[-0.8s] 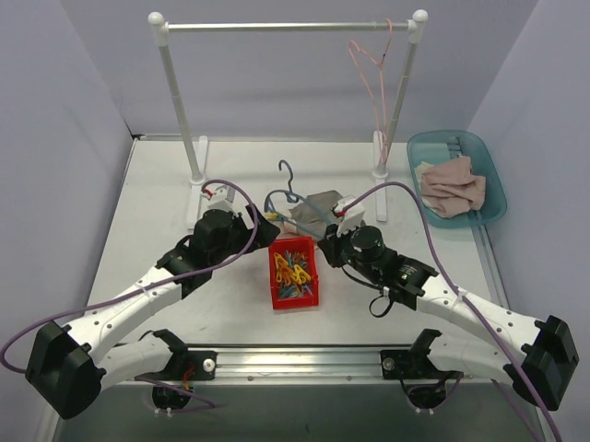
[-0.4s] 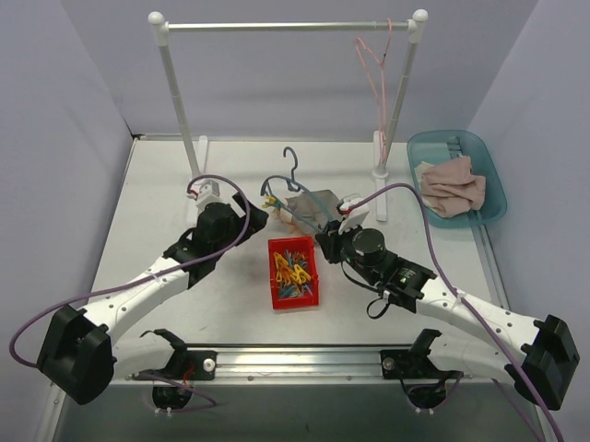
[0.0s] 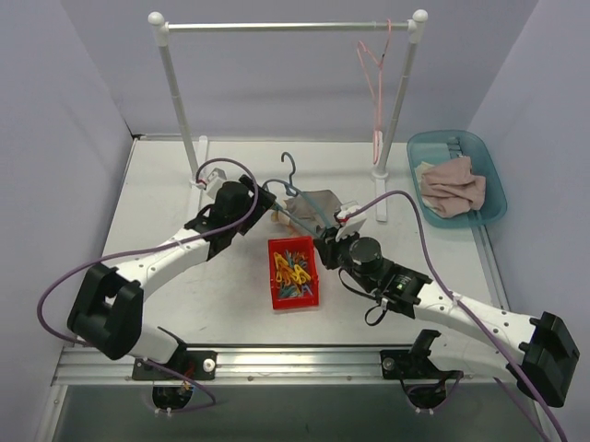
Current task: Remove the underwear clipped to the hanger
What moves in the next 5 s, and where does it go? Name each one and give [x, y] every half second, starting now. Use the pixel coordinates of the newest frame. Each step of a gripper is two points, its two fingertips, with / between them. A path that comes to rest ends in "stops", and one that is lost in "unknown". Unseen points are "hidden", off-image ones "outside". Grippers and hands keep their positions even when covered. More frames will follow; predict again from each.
blue plastic hanger: [296, 202] [296, 201] [295, 202] [291, 198] [316, 190] [317, 187] [323, 142] [333, 79] [341, 73] [343, 79] [343, 83]
grey underwear: [308, 212] [307, 213] [306, 213] [301, 213] [298, 214] stops
yellow clothespin: hidden hidden hidden hidden [266, 191] [269, 190] [279, 218] [297, 250] hidden [282, 257] [282, 257]
blue clothespin: [276, 207] [276, 207] [275, 206] [271, 202] [269, 197] [270, 196] [278, 228] [291, 259] hidden [285, 270] [285, 270]
robot's left gripper: [255, 216]/[273, 197] [261, 218]/[277, 198] [270, 204]/[271, 203] [264, 200]/[267, 197] [264, 195]/[267, 191] [265, 192]/[268, 188] [276, 224]/[281, 222] [291, 258]/[297, 259] [275, 259]/[303, 264] [266, 246]/[295, 249] [241, 229]/[271, 228]
robot's right gripper: [315, 240]/[318, 238] [315, 240]/[318, 239] [314, 241]/[318, 240] [315, 240]/[318, 239] [325, 233]/[329, 233] [327, 234]/[330, 233] [336, 178]/[341, 178] [341, 135]/[346, 134] [353, 114]/[357, 114] [352, 124]/[356, 124] [315, 190]/[353, 180]

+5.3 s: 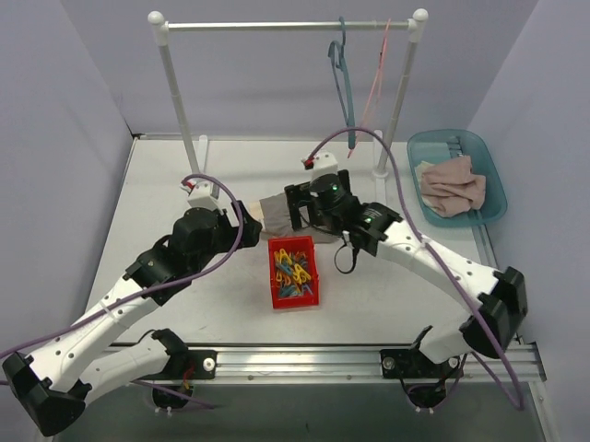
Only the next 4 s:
blue plastic hanger: [344, 85] [346, 82] [344, 79] [342, 79] [343, 82] [339, 85] [335, 86] [333, 84] [328, 83]
grey underwear: [297, 215] [295, 216] [291, 215] [285, 200] [349, 209] [409, 183] [442, 153] [442, 167] [444, 168]
robot's left gripper: [230, 229]/[260, 225] [228, 234]/[257, 230] [222, 234]/[251, 230] [221, 236]/[250, 231] [222, 235]/[250, 230] [231, 236]/[259, 232] [238, 237]/[264, 234] stops
robot's right gripper: [293, 211]/[328, 200] [287, 227]/[317, 218] [298, 224]/[301, 223] [285, 185]/[288, 184] [346, 220]/[349, 219] [418, 196]/[421, 198] [457, 135]/[467, 143] [427, 140]/[458, 159] [364, 208]/[389, 202]

